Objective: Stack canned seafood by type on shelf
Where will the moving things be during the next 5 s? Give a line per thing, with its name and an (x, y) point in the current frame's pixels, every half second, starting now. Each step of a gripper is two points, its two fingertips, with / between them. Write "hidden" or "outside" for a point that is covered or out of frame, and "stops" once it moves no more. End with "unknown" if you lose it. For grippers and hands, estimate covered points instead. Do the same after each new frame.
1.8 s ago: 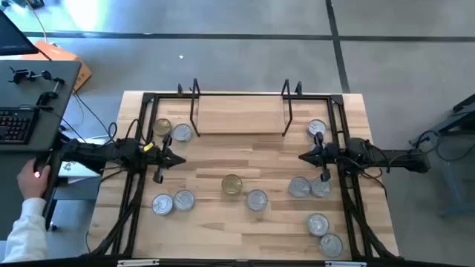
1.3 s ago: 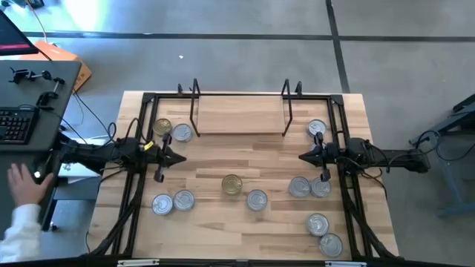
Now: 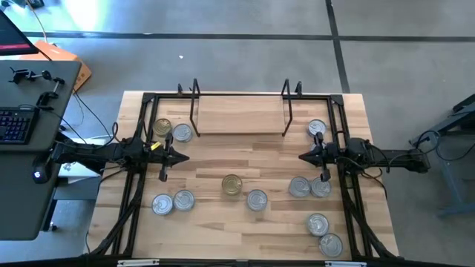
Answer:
gold-lidded can: (232, 185) (232, 185) (232, 185) (232, 185) (232, 185) (232, 182) (234, 171) (237, 164) (238, 165) (241, 162) (243, 159)
robot's left gripper: (190, 158)/(190, 158) (189, 160)/(189, 160) (194, 166)/(194, 166) (207, 172)/(207, 172) (213, 165)/(213, 165) (217, 167)/(217, 167) (213, 173)/(213, 173) (208, 175)/(208, 175) stops
robot's right gripper: (298, 157)/(298, 157) (313, 140)/(312, 140) (270, 161)/(270, 161) (239, 177)/(239, 173) (230, 198)/(229, 189) (232, 194)/(231, 189) (234, 175)/(234, 175) (237, 169)/(237, 169) (237, 171)/(237, 171) (239, 166)/(239, 166) (244, 149)/(244, 149)

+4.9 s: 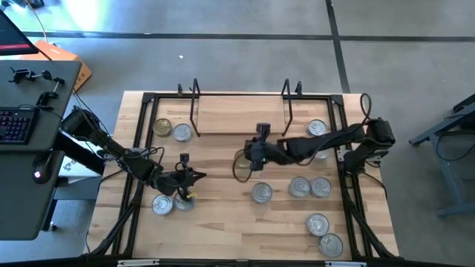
robot's left gripper: (206, 174)/(206, 174) (207, 171)/(207, 171) (208, 171)/(208, 171) (208, 171)/(208, 171) (209, 172)/(209, 172) (209, 172)/(209, 172) (214, 170)/(214, 173) (228, 160)/(226, 170) (234, 159)/(233, 165) stops
robot's right gripper: (246, 142)/(246, 142) (238, 173)/(237, 166) (242, 171)/(242, 165) (246, 166)/(246, 166) (245, 168)/(245, 168) (241, 167)/(241, 167) (236, 162)/(236, 162) (234, 164)/(234, 164) (234, 165)/(234, 165) (242, 170)/(241, 158) (240, 169)/(239, 163)

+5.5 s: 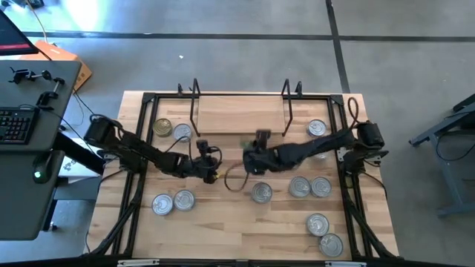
gold-lidded can: (249, 147) (258, 120) (263, 114) (267, 108) (271, 107) stops
robot's left gripper: (219, 150)/(221, 161) (218, 150)/(221, 160) (219, 152)/(221, 163) (218, 155)/(220, 166) (217, 155)/(219, 166) (217, 155)/(219, 166) (209, 152)/(212, 162) (209, 154)/(213, 165) (221, 163)/(222, 175) (227, 156)/(228, 167) (229, 158)/(231, 170)
robot's right gripper: (251, 146)/(252, 141) (260, 122)/(261, 117) (263, 122)/(266, 111) (256, 117)/(258, 112) (265, 108)/(265, 107) (269, 101)/(269, 101) (242, 108)/(242, 107) (272, 158)/(272, 158) (299, 182)/(304, 178) (289, 195)/(293, 190) (275, 177)/(279, 171)

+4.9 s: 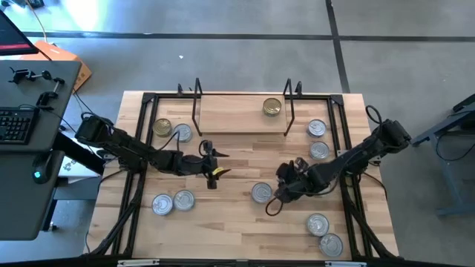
silver-lidded can: (184, 201) (184, 201) (184, 201) (186, 196) (195, 175) (197, 167) (201, 168) (213, 174) (213, 173) (214, 172) (216, 168)
robot's left gripper: (229, 157)/(231, 169) (203, 157)/(208, 168) (184, 178)/(186, 190) (184, 181)/(189, 191) (194, 164)/(200, 173) (192, 166)/(194, 177) (202, 176)/(203, 177) (216, 180)/(216, 180) (218, 180)/(218, 180) (219, 182)/(219, 182) (204, 179)/(203, 182)
robot's right gripper: (278, 180)/(281, 174) (259, 186)/(262, 177) (248, 190)/(248, 178) (236, 189)/(237, 178) (235, 179)/(237, 169) (235, 189)/(235, 178) (240, 193)/(238, 181) (233, 191)/(230, 180) (224, 183)/(220, 174) (219, 179)/(217, 172) (234, 178)/(235, 171)

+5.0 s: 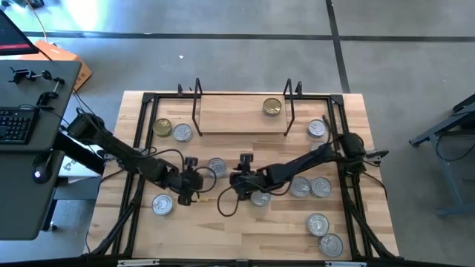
silver-lidded can: (216, 168) (217, 168) (222, 168) (225, 171) (228, 172) (233, 163) (241, 134) (239, 117) (240, 111) (240, 108) (241, 106)
robot's left gripper: (202, 180)/(202, 182) (210, 172)/(206, 179) (215, 174)/(214, 175) (223, 177)/(223, 177) (226, 178)/(226, 178) (220, 169)/(220, 169) (202, 163)/(202, 163) (204, 166)/(204, 166) stops
robot's right gripper: (233, 177)/(234, 170) (244, 198)/(243, 190) (235, 194)/(236, 187) (235, 186)/(233, 174) (228, 180)/(226, 171) (233, 176)/(232, 170) (242, 132)/(243, 126) (242, 118)/(242, 112) (240, 119)/(241, 111) (242, 108)/(242, 107) (242, 101)/(242, 101)

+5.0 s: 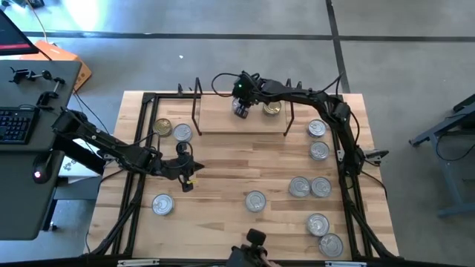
robot's left gripper: (204, 166)/(204, 166) (203, 170)/(203, 170) (203, 170)/(203, 170) (204, 170)/(204, 170) (204, 168)/(204, 168) (204, 168)/(204, 168) (197, 161)/(197, 161) (198, 176)/(198, 176) (214, 182)/(214, 182) (245, 196)/(245, 197) (250, 206)/(246, 213)
robot's right gripper: (241, 100)/(241, 100) (260, 108)/(260, 108) (270, 108)/(270, 108) (263, 100)/(263, 100) (239, 107)/(239, 107) (240, 100)/(240, 100) (216, 140)/(216, 140) (228, 183)/(228, 183) (282, 199)/(282, 199) (283, 208)/(283, 208) (272, 218)/(272, 218)

